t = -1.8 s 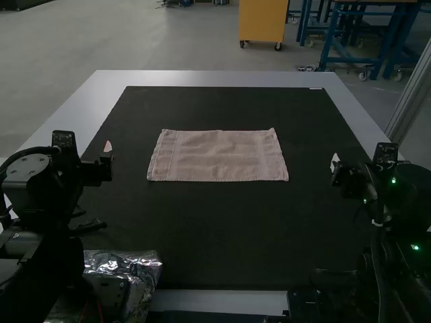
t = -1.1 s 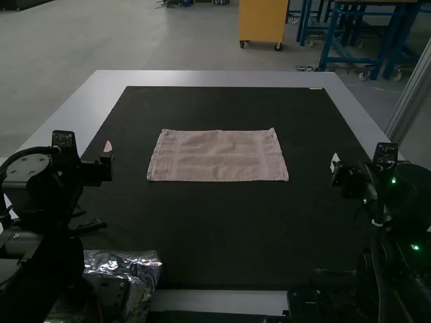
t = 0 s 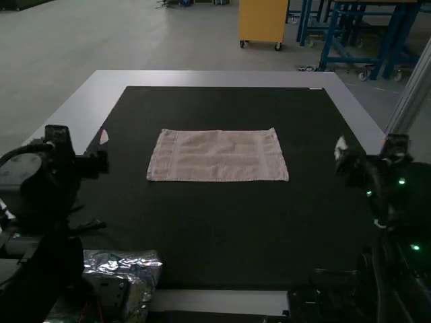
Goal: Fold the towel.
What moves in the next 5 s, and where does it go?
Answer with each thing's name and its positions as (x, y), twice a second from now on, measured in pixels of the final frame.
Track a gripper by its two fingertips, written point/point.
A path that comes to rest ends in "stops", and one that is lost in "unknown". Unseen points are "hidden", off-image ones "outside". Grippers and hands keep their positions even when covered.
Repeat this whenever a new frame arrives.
robot's left gripper: (62, 132)/(104, 132) (48, 114)/(94, 119) (31, 60)/(82, 64) (97, 108)/(131, 109) (117, 137)/(147, 138) (132, 145)/(159, 146) (139, 146)/(164, 148) (143, 143)/(167, 144) (143, 143)/(167, 143) (142, 137)/(167, 136) (144, 134)/(168, 132)
robot's right gripper: (342, 139)/(381, 140) (344, 137)/(388, 124) (369, 72)/(418, 68) (314, 120)/(342, 126) (276, 142)/(302, 145) (269, 140)/(293, 142) (265, 140)/(287, 141) (268, 136)/(290, 137) stops

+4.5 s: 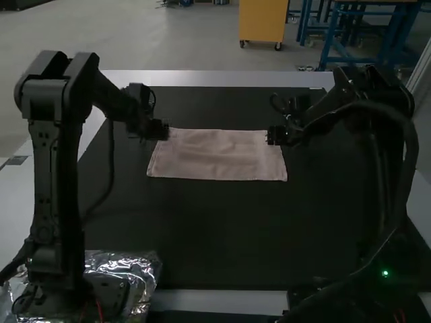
pink towel: (218, 154) (218, 154) (218, 154) (218, 156) (217, 158) (215, 159) (215, 163) (214, 169) (213, 169) (213, 169) (232, 170)
robot's left gripper: (142, 137)/(167, 136) (144, 134)/(168, 132) (158, 138)/(161, 138) (161, 132)/(161, 132) (153, 132)/(153, 132) (148, 134)/(148, 134) (142, 151)/(142, 151) (126, 168)/(153, 166) (120, 153)/(146, 148) (119, 149)/(146, 144) (119, 148)/(146, 144)
robot's right gripper: (268, 137)/(290, 137) (268, 138)/(290, 138) (279, 139)/(279, 139) (279, 139)/(279, 139) (282, 136)/(282, 136) (284, 146)/(284, 146) (286, 163)/(286, 163) (276, 163)/(298, 166) (270, 156)/(293, 158) (270, 165)/(288, 166) (295, 168)/(295, 168)

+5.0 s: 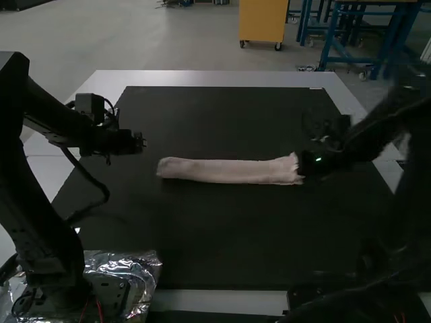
pink towel: (232, 170) (243, 165) (227, 167) (217, 167) (211, 166) stops
robot's left gripper: (119, 148)/(146, 144) (119, 146)/(146, 142) (118, 146)/(145, 142) (118, 145)/(145, 142) (117, 143)/(144, 140) (122, 144)/(149, 141) (121, 131)/(150, 130) (121, 129)/(150, 128) (114, 99)/(145, 98) (91, 52)/(128, 52) (48, 23)/(96, 23)
robot's right gripper: (295, 168)/(295, 168) (289, 153)/(289, 153) (237, 150)/(237, 150) (206, 156)/(206, 156) (194, 155)/(196, 155) (196, 126)/(196, 126) (205, 150)/(205, 150) (205, 166)/(205, 166) (206, 162)/(206, 162) (247, 43)/(263, 48) outside/(371, 5)

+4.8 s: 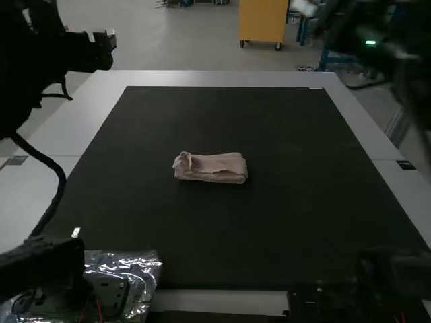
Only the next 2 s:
robot's left gripper: (69, 32)/(112, 31) (12, 28)/(68, 26) outside/(51, 49) (66, 104)/(110, 110) (80, 147)/(117, 143)
robot's right gripper: (298, 0)/(326, 10) outside (407, 36)/outside (365, 118)/(408, 125) (354, 152)/(395, 157)

